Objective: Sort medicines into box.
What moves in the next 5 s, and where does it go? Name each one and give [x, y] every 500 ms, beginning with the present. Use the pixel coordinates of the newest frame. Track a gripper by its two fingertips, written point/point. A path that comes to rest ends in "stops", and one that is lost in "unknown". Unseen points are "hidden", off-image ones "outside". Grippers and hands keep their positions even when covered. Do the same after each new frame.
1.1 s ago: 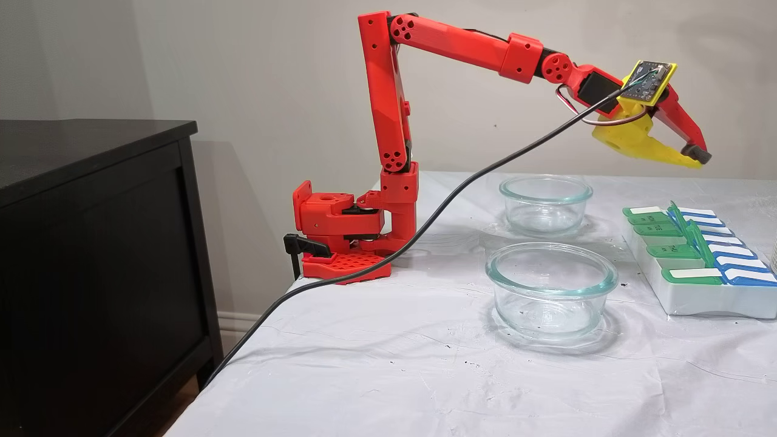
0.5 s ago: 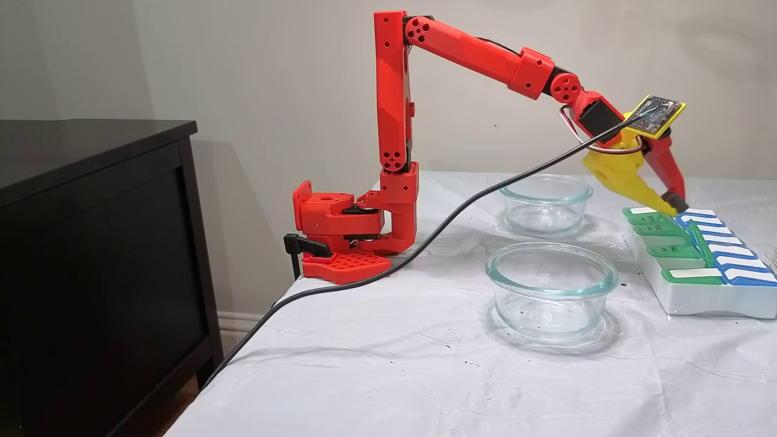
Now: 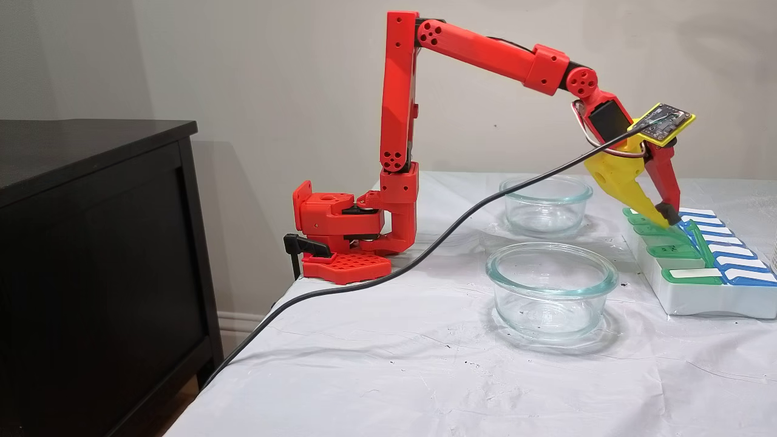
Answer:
green pill box lid: [674, 228] [664, 239] stops
green pill box lid: [702, 245] [702, 245] [702, 245] [702, 245] [702, 245] [702, 245] [697, 248] [691, 252] [685, 256] [681, 261] [681, 262]
red and yellow gripper: [669, 227]/[677, 222] [647, 238]/[658, 234] [646, 240]/[657, 237] [653, 238]/[663, 233] [697, 194]/[705, 186] [713, 212]/[722, 204] [705, 227]/[714, 220] [690, 241]/[700, 235] [676, 253]/[687, 249] [660, 257]/[671, 254] [660, 259]/[672, 256]

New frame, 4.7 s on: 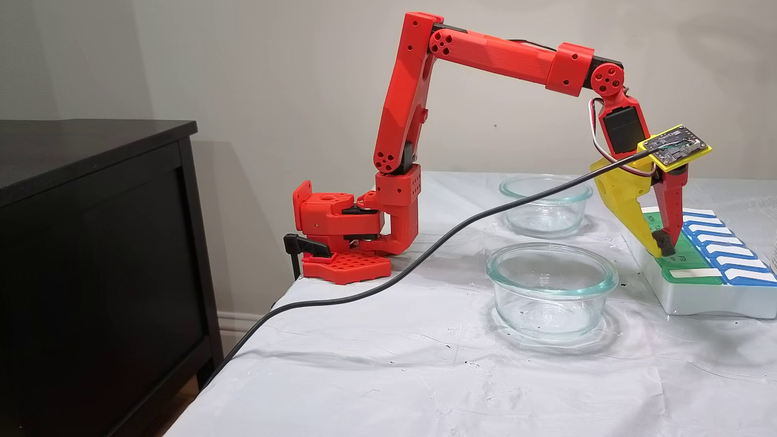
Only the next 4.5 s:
red and yellow gripper: [659, 257]/[671, 254] [661, 261]/[673, 257] [662, 262]/[675, 259] [626, 230]/[636, 224] [543, 199]/[552, 192] [469, 255]/[481, 250] [470, 258]/[475, 254] [472, 260]/[470, 258] stops

